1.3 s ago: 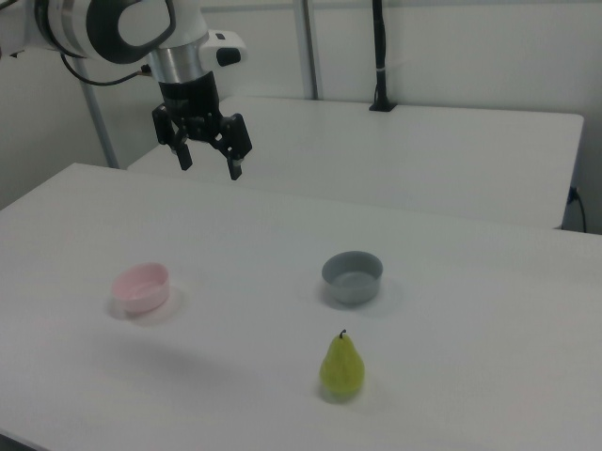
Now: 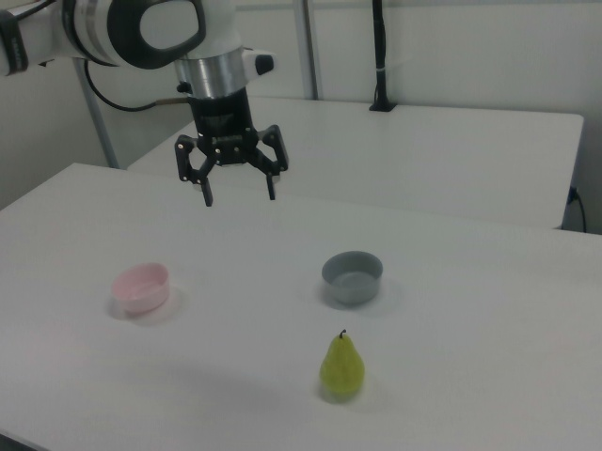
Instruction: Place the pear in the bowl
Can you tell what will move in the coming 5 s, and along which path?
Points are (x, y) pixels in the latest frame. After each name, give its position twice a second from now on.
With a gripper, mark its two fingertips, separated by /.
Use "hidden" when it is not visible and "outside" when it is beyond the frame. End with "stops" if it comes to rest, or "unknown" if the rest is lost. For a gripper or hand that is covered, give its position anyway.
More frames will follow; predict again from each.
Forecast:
green pear: (342, 368) (342, 368) (342, 368) (343, 368) (343, 368) (314, 314) (284, 259) (250, 216) (196, 225) (143, 234) (137, 260)
gripper: (271, 198)/(214, 204) (334, 259)/(274, 260) (359, 319)/(304, 316) (370, 354)/(317, 349) (364, 372)/(325, 369) (353, 352)/(319, 348) (319, 283)/(285, 279) (255, 210)/(223, 206) (182, 197)/(154, 191) (152, 241)/(129, 234) (144, 268)/(122, 261)

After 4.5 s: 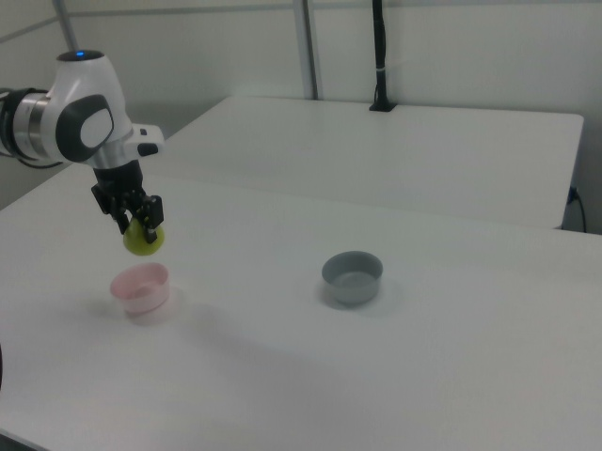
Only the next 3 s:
green pear: (143, 234) (137, 260) (135, 271) (134, 280) stops
gripper: (152, 240)/(129, 233) (144, 267)/(122, 260) (149, 276)/(127, 270) (156, 275)/(123, 266) (157, 252)/(123, 247) (186, 213)/(154, 205) (212, 190)/(177, 180)

